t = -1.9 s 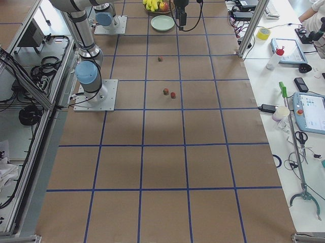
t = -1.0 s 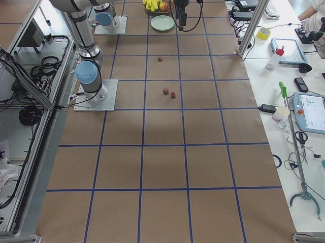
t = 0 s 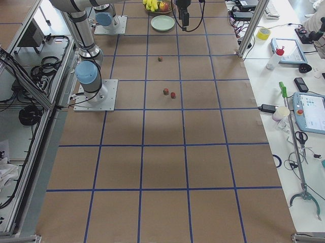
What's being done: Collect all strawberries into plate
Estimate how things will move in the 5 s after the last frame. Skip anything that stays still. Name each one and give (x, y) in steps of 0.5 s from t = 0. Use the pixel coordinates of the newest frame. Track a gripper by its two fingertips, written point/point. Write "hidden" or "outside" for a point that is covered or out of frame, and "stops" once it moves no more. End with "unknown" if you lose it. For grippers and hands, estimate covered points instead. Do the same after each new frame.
red strawberry: (166, 92) (166, 92) (166, 92) (166, 92) (166, 92) (166, 92) (166, 92) (166, 83) (166, 64) (166, 46) (165, 47)
robot's right gripper: (181, 20)/(184, 30) (182, 30)/(185, 40) (179, 55)/(180, 65) (173, 76)/(172, 86) (170, 83)/(169, 93) (167, 86)/(166, 95) (167, 89)/(166, 94) (169, 88)/(169, 92) (173, 64)/(173, 68) (167, 44)/(167, 48) (162, 43)/(162, 47)

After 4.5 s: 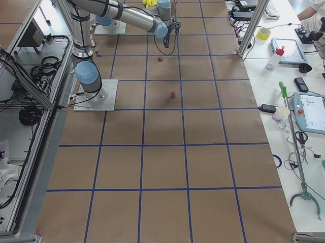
red strawberry: (160, 59) (160, 59) (160, 59) (160, 59) (160, 59) (160, 59) (160, 59) (160, 59) (160, 59) (161, 49) (162, 41)
robot's right gripper: (167, 44)/(167, 48) (162, 43)/(162, 46) (164, 43)/(163, 51) (163, 54)/(163, 62) (161, 57)/(161, 65) (163, 54)/(162, 62) (160, 55)/(158, 63) (159, 57)/(158, 62) (160, 58)/(159, 61) (163, 48)/(163, 52) (162, 39)/(161, 42)

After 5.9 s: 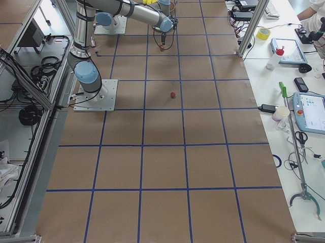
red strawberry: (173, 95) (173, 95) (173, 95) (173, 95) (173, 95) (174, 91) (175, 81) (170, 59) (165, 48) stops
robot's right gripper: (165, 37)/(163, 45) (174, 44)/(174, 52) (177, 71)/(177, 81) (174, 89)/(173, 99) (172, 89)/(171, 99) (173, 91)/(173, 95) (175, 85)/(175, 88) (171, 53)/(170, 56) (165, 45)/(164, 48) (165, 45)/(164, 48) (166, 42)/(164, 48)

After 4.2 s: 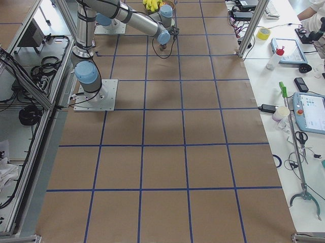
robot's left gripper: outside outside outside outside/(169, 2) (165, 8)/(170, 13) (163, 21)/(170, 26) (160, 31)/(166, 37) (158, 36)/(165, 41) (158, 38)/(164, 43) (158, 40)/(163, 45) (159, 43)/(161, 45)
robot's right gripper: (164, 45)/(163, 48) (165, 45)/(164, 48) (169, 39)/(167, 48) (177, 48)/(177, 57) (181, 34)/(181, 44) (180, 27)/(181, 37) (180, 29)/(181, 39) stops

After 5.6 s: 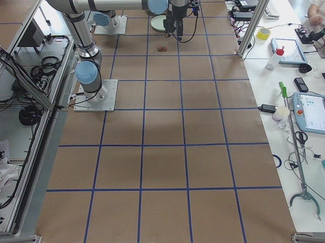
red strawberry: (168, 35) hidden hidden (166, 17) stops
robot's left gripper: (166, 35)/(168, 37) (172, 16)/(173, 19) (167, 13)/(168, 16) (164, 15)/(166, 18) (167, 10)/(170, 17) (172, 14)/(175, 20) (172, 25)/(175, 31) (170, 35)/(173, 41) (166, 40)/(169, 46) (164, 43)/(166, 49) (163, 46)/(165, 50)

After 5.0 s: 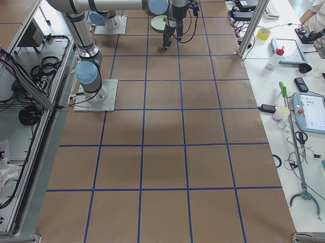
red strawberry: (160, 49) (160, 49) (160, 49) (160, 49) (160, 49) (160, 49) (160, 49) (160, 49) (160, 49) (160, 49) (167, 41)
red strawberry: (165, 49) hidden hidden hidden (157, 25) stops
robot's left gripper: (163, 46)/(165, 50) (167, 43)/(169, 45) (171, 25)/(172, 27) (164, 15)/(166, 17) (164, 13)/(166, 18) (168, 14)/(170, 21) (167, 26)/(170, 33) (161, 40)/(165, 46) (158, 45)/(163, 51) (158, 49)/(160, 51) (165, 42)/(167, 44)

